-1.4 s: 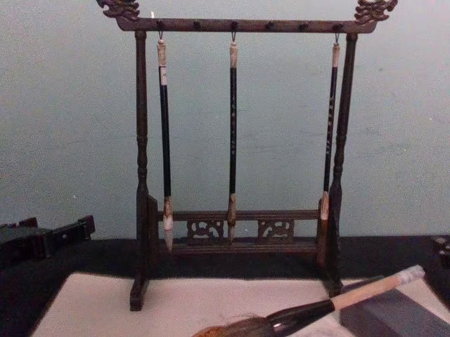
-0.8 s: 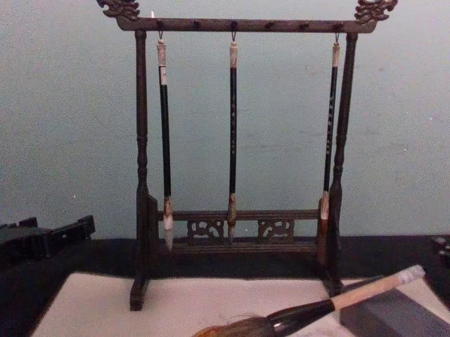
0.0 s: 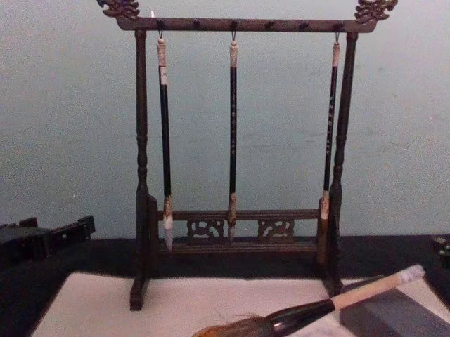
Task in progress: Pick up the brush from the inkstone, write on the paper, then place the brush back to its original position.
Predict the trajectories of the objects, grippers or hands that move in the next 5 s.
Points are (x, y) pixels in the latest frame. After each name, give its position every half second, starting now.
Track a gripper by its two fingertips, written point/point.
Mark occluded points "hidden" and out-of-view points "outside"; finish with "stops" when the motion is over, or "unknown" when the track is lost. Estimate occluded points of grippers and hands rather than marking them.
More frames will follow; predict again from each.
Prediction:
robot's right gripper: (437, 239)/outside (447, 237)/outside outside (449, 253)/outside outside (447, 245)/outside (429, 249)/outside (420, 253)/(442, 295) (412, 254)/(434, 297) (406, 253)/(426, 297) (404, 252)/(422, 297)

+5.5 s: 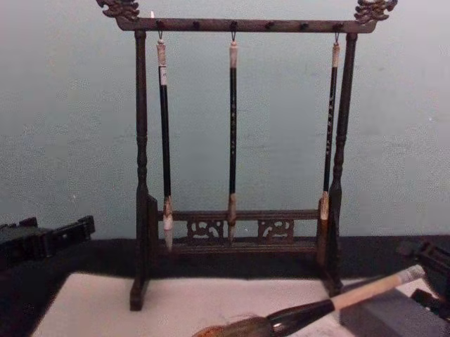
large calligraphy brush with wooden handle: (309, 312) (309, 312) (309, 312) (309, 312) (309, 311) (309, 311) (309, 311) (308, 305) (307, 297) (307, 289) (295, 274)
robot's right gripper: (403, 248)/(418, 293) (403, 246)/(417, 292) (404, 246)/(417, 292) (404, 252)/(414, 287) (408, 264)/(412, 277) (410, 266)/(412, 275) (410, 266)/(413, 275) (412, 261)/(414, 270) (414, 243)/(416, 251) (399, 216)/(403, 224) (382, 188)/(386, 195)

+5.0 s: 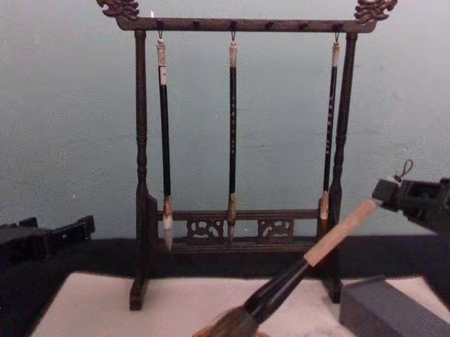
large calligraphy brush with wooden handle: (295, 274) (279, 246) (252, 244) (223, 284) (220, 320) (266, 325) (306, 308) (280, 320) (254, 332) (241, 336) (255, 332)
robot's right gripper: (382, 188)/(386, 195) (371, 144)/(375, 150) (342, 123)/(347, 127) (297, 153)/(303, 154) (289, 190)/(295, 189) (336, 205)/(342, 205) (381, 188)/(386, 188) (376, 145)/(381, 146) (317, 182)/(324, 180) (302, 209)/(310, 203) (317, 204)/(325, 199)

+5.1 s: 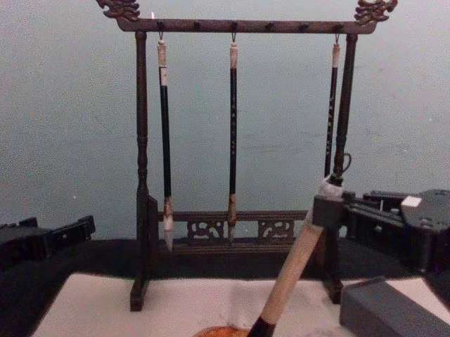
large calligraphy brush with wooden handle: (259, 331) (258, 329) (228, 320) (214, 326) (228, 336) (231, 336) (241, 336) (255, 336) (260, 318) (257, 287) (275, 238)
robot's right gripper: (321, 202)/(329, 197) (324, 196)/(331, 192) (309, 169)/(316, 166) (296, 174)/(302, 172) (286, 220)/(293, 216) (278, 248)/(284, 242) (322, 242)/(328, 238) (338, 214)/(343, 211) (338, 214)/(344, 213) (336, 166)/(341, 168) (356, 134)/(360, 138)

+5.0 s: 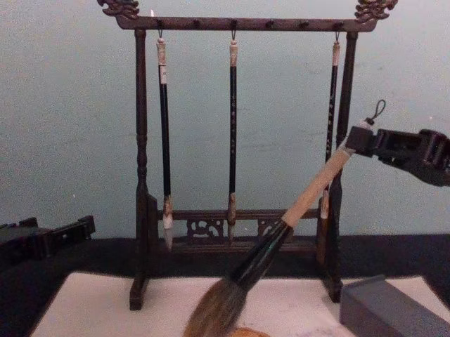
large calligraphy brush with wooden handle: (275, 238) (295, 259) (296, 278) (296, 286) (299, 289) (301, 290) (302, 289) (306, 293) stops
robot's right gripper: (356, 134)/(360, 138) (370, 170)/(374, 174) (377, 202)/(381, 207) (381, 212)/(385, 218) (387, 218)/(391, 224) (390, 220)/(395, 226) (393, 221)/(399, 227) (399, 227)/(404, 233) (403, 237)/(408, 244) (404, 242)/(409, 248) (403, 242)/(409, 249)

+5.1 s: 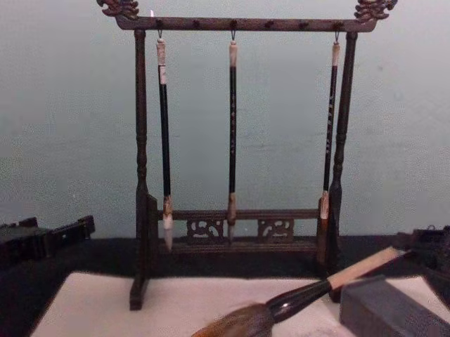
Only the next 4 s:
large calligraphy brush with wooden handle: (307, 295) (309, 297) (310, 298) (311, 299) (313, 303) stops
robot's right gripper: (401, 241)/(410, 251) (394, 226)/(420, 253) (391, 216)/(425, 245) (391, 210)/(428, 233) (407, 214)/(446, 235) (420, 209)/outside (398, 205)/(449, 197) (365, 218)/(418, 188) (355, 227)/(408, 191)

